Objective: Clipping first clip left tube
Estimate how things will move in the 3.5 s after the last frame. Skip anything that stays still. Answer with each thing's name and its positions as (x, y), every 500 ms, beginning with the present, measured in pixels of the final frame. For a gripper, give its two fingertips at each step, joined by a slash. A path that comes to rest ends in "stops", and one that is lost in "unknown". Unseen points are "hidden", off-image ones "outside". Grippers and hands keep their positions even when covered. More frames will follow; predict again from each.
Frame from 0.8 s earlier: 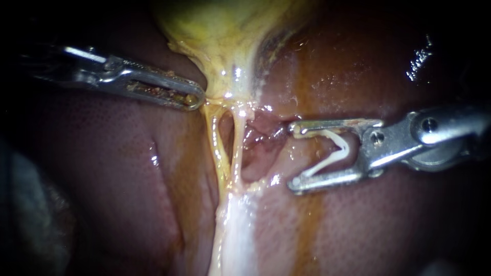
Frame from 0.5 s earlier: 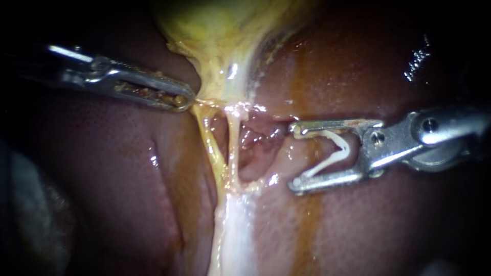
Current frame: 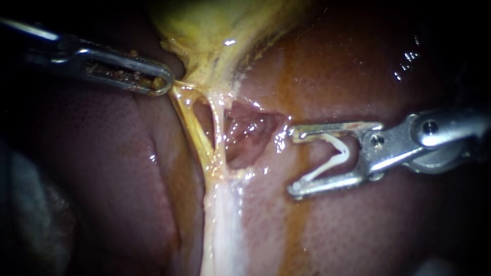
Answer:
white surgical clip: (323, 158) (274, 157) (234, 157) (227, 158) (204, 169) (187, 177) (180, 184) (176, 183)
yellow tube: (195, 132) (195, 132) (195, 132) (194, 133) (191, 136) (188, 140) (183, 142) (182, 142)
right gripper: (292, 133)/(291, 191) (247, 137)/(242, 187) (210, 139)/(202, 183) (203, 140)/(197, 184) (177, 154)/(173, 197) (159, 164)/(156, 208) (151, 171)/(148, 215) (144, 177)/(143, 200)

